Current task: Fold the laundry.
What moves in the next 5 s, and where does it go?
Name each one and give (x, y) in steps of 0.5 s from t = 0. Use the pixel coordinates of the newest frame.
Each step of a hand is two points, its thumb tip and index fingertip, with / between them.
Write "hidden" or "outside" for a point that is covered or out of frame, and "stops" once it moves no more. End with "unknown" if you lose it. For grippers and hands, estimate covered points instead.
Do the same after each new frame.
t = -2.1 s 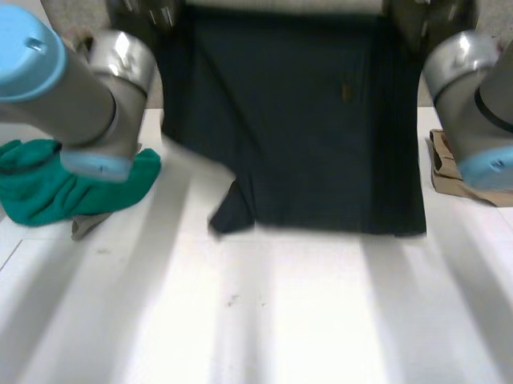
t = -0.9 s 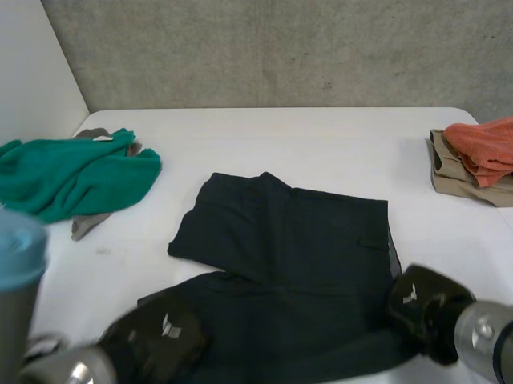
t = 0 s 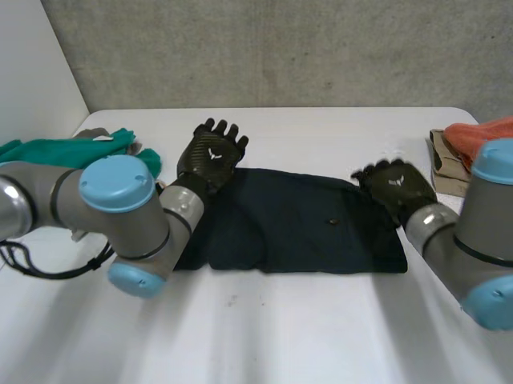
dark navy shorts: (286, 224) (319, 232) (282, 236) (275, 244) (274, 241) (273, 239) (273, 236) (346, 201) (419, 167) (492, 132) (490, 134)
left robot hand: (230, 178)/(244, 140) (214, 199)/(240, 124) (200, 199)/(220, 116) (243, 204)/(266, 118) (255, 209)/(288, 128) (268, 215)/(309, 139) (281, 220)/(331, 150) (283, 215)/(333, 140) (286, 209)/(335, 130) (289, 204)/(337, 121) (218, 192)/(252, 131)
right robot hand: (378, 210)/(354, 176) (433, 226)/(418, 200) (218, 290)/(198, 268) (342, 227)/(319, 146) (331, 241)/(309, 174) (319, 254)/(299, 202) (308, 268)/(289, 230) outside outside outside outside

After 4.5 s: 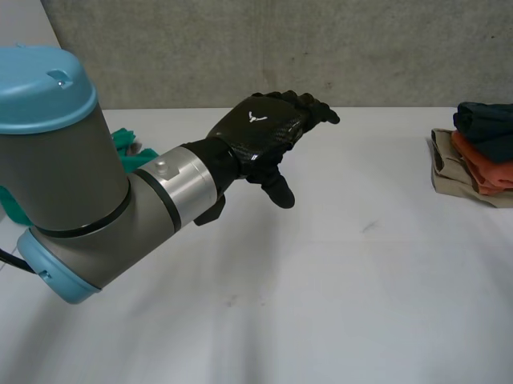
green towel: (76, 177) (78, 177) (79, 176) (104, 167) (227, 159) (329, 264) (332, 244) (314, 236) (283, 235) (297, 222) (315, 210)
left robot hand: (289, 204)/(337, 121) (218, 192)/(252, 131) (147, 179)/(166, 142) (113, 157)/(120, 137) (217, 129)/(231, 93) (276, 211)/(307, 140) (249, 189)/(266, 154) (218, 221)/(234, 182) (183, 287)/(207, 218) (198, 268)/(226, 215) (217, 230)/(244, 199)
right robot hand: outside outside outside (394, 240)/(353, 170) (425, 222)/(397, 144) (429, 223)/(410, 150) (407, 221)/(394, 183) (394, 226)/(380, 197) (388, 235)/(367, 200) (385, 166)/(369, 136) (385, 103)/(375, 79)

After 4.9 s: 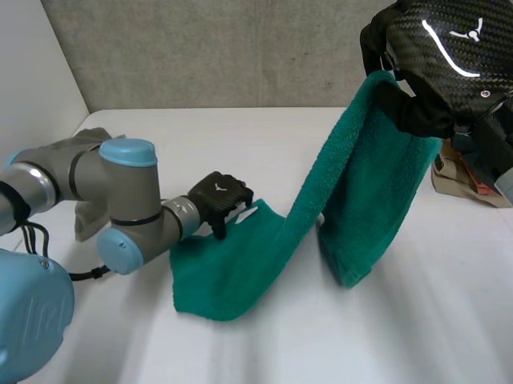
green towel: (317, 210) (308, 210) (300, 211) (293, 156) (281, 182) (276, 194) (283, 182) (305, 152) (297, 92) (277, 158) (275, 192)
left robot hand: (220, 236)/(249, 205) (201, 205)/(224, 175) (182, 175)/(199, 146) (176, 82)/(186, 58) (163, 208)/(179, 176) (151, 255)/(167, 214) (127, 216)/(138, 174) (80, 130)/(90, 98) (104, 20)/(109, 2) (127, 168)/(132, 144) (124, 180)/(130, 156)
right robot hand: (383, 96)/(374, 72) (390, 130)/(380, 108) (398, 163)/(386, 144) (406, 80)/(396, 59) (385, 187)/(370, 159) (378, 231)/(361, 200) (404, 196)/(386, 165) (467, 106)/(446, 75) (453, 18)/(446, 0) (388, 206)/(371, 174) (395, 249)/(387, 206)

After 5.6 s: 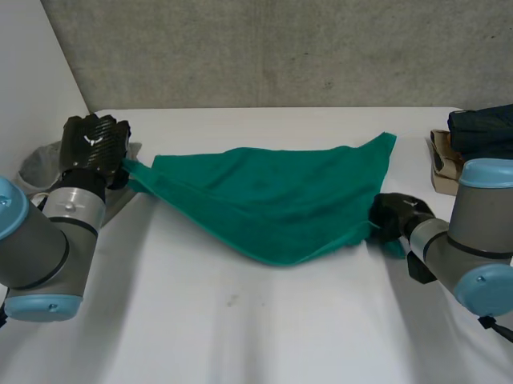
green towel: (274, 200) (289, 174) (273, 92) (277, 100) (277, 219) (274, 233) (271, 223) (282, 224) (310, 228) (263, 230) (256, 236)
left robot hand: (121, 182)/(127, 158) (58, 171)/(70, 144) (87, 30)/(91, 8) (94, 119)/(102, 95) (102, 230)/(120, 201) (116, 235)/(131, 189) (131, 221)/(141, 158) (143, 231)/(154, 163) (133, 221)/(144, 148) (171, 227)/(188, 152) (225, 236)/(247, 165)
right robot hand: (378, 238)/(371, 222) (499, 156)/(475, 126) (465, 28)/(459, 5) (442, 109)/(431, 83) (442, 221)/(424, 197) (430, 225)/(410, 182) (421, 212)/(401, 157) (446, 225)/(430, 202) (419, 202)/(395, 174) (290, 244)/(256, 194) (330, 280)/(299, 217)

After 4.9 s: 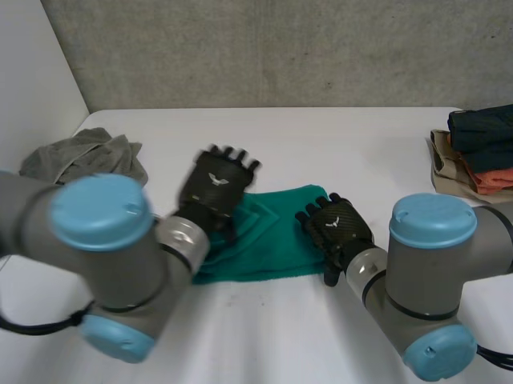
dark navy shorts: (487, 138) (487, 138) (487, 138) (487, 138) (487, 138) (487, 138) (487, 138) (487, 138) (488, 141) (489, 152) (487, 158)
green towel: (256, 236) (255, 236) (265, 246) (246, 247) (243, 247) (243, 247) (239, 244) (269, 189) (441, 43) (488, 126) (490, 134)
left robot hand: (232, 239)/(257, 164) (197, 224)/(204, 170) (151, 222)/(164, 146) (178, 212)/(186, 132) (214, 256)/(229, 185) (229, 206)/(268, 125) (242, 222)/(286, 137) (235, 209)/(282, 124) (234, 188)/(279, 97) (238, 212)/(283, 128) (243, 214)/(289, 130)
right robot hand: (330, 283)/(298, 215) (329, 266)/(305, 223) (335, 226)/(315, 194) (272, 249)/(248, 176) (274, 275)/(248, 209) (277, 271)/(243, 205) (264, 282)/(233, 228) (294, 201)/(270, 168) (469, 20)/(453, 0) outside outside

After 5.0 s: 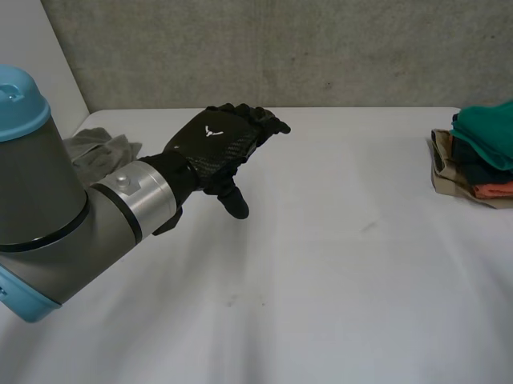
gray towel: (87, 177) (87, 177) (87, 177) (102, 164) (169, 151) (247, 206) (309, 250) (310, 249) (313, 245) (297, 236) (293, 235)
left robot hand: (243, 214)/(289, 130) (250, 182)/(298, 81) (59, 154)/(71, 88) (97, 169)/(107, 134) (156, 133)/(165, 99) (175, 188)/(195, 146) (193, 231)/(220, 188) (199, 218)/(217, 198) (179, 176)/(198, 150) (153, 144)/(166, 123) (146, 138)/(157, 118)
right robot hand: outside outside (371, 188)/(334, 109) (368, 257)/(330, 188) (381, 254)/(347, 186) (391, 259)/(356, 198) (397, 264)/(363, 208) (392, 261)/(362, 207) (389, 247)/(366, 204) (384, 245)/(362, 212) (379, 241)/(353, 199)

